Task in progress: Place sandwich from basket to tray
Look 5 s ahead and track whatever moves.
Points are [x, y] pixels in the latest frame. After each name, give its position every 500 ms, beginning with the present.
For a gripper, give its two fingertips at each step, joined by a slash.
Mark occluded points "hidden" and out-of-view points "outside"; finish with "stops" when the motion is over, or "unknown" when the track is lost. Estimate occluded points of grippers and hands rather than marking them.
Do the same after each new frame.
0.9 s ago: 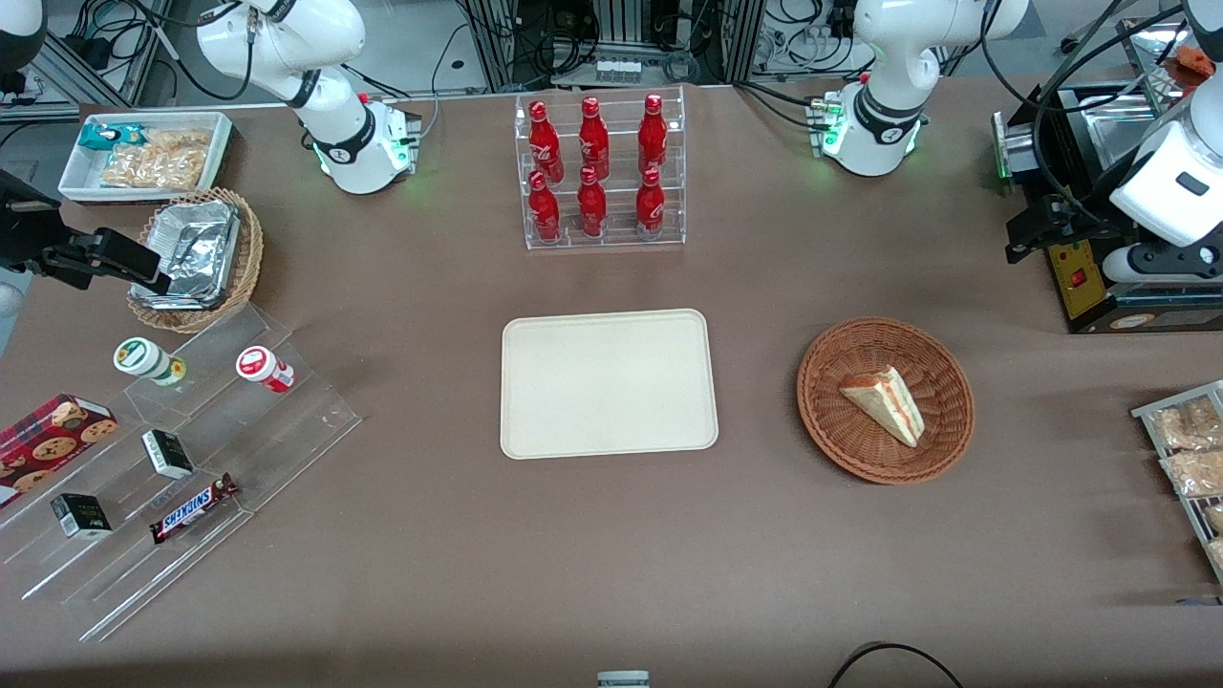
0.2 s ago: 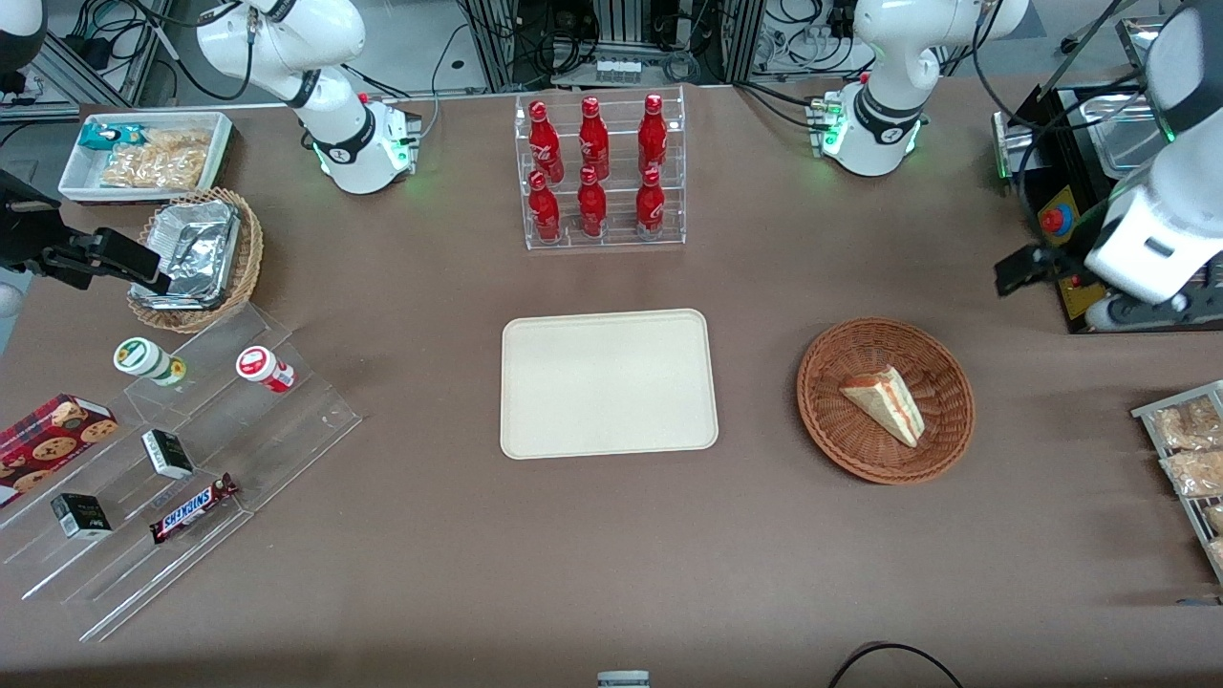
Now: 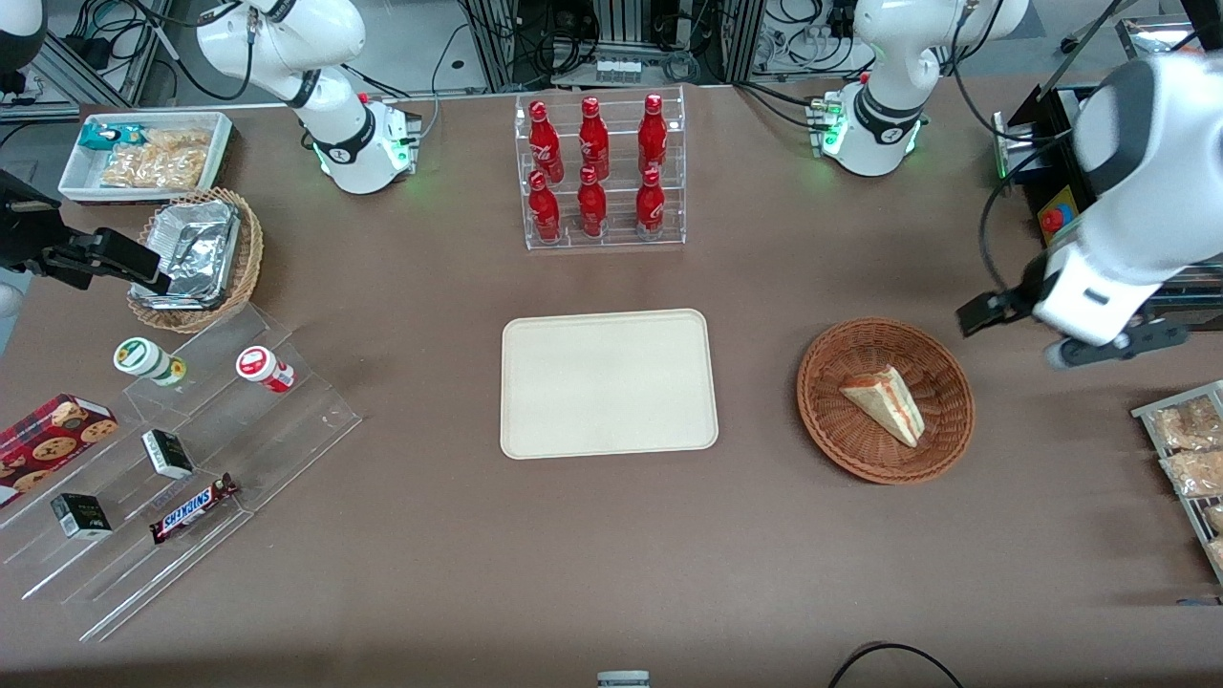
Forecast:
triangular sandwich: [885, 403] [885, 403] [885, 403] [885, 403] [897, 406] [857, 397] [734, 371] [640, 363] [613, 379] [605, 381] [602, 382]
gripper: [965, 332]/[1031, 316] [907, 387]/[949, 355] [880, 399]/[915, 364] [868, 398]/[901, 366] [888, 401]/[898, 390] [888, 380]/[898, 372] [722, 329]/[735, 326] [630, 325]/[638, 325] [604, 354]/[612, 354] [599, 362]/[606, 362] [589, 360]/[620, 359]

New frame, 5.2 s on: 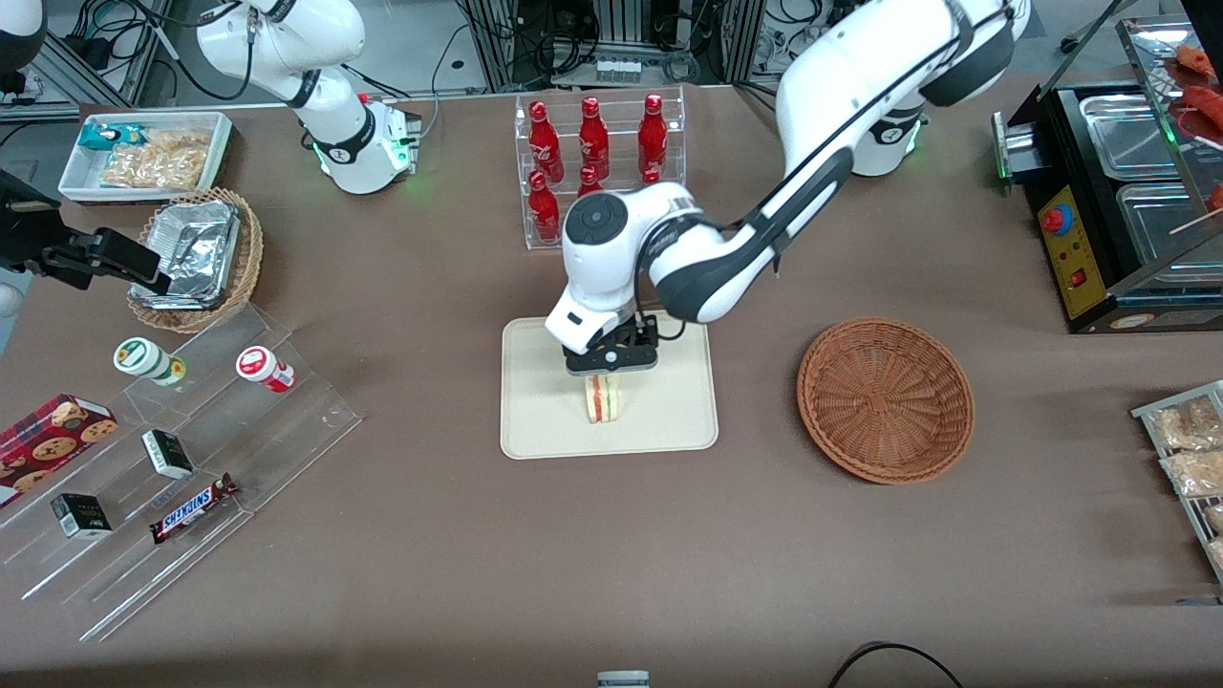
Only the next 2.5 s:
gripper: [590, 362]/[637, 357] [667, 372]/[725, 347] [816, 357]/[871, 313] [911, 317]/[978, 281] [1010, 260]/[1085, 245] [1028, 263]/[1105, 252]

